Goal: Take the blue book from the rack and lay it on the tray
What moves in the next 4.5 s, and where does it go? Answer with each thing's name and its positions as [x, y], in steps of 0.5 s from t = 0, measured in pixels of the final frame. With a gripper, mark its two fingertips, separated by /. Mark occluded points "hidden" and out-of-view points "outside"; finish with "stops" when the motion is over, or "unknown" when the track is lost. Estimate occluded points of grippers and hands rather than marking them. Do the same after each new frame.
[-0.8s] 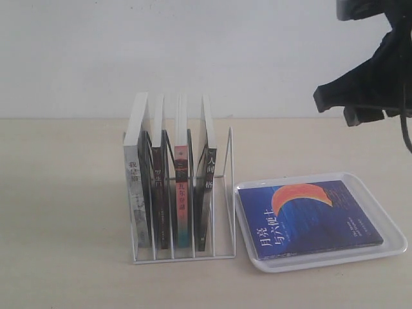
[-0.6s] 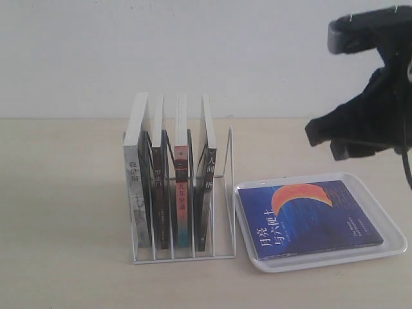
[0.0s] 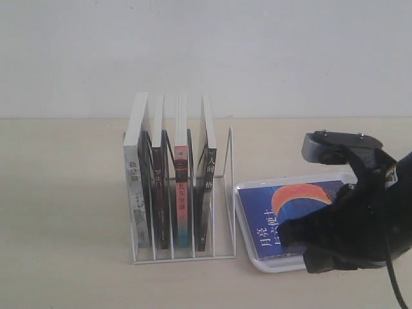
robot's right gripper: [305, 261]/[313, 260] [296, 254]/[296, 254] [294, 220]/[295, 220] [359, 266]/[360, 266] outside outside outside stops

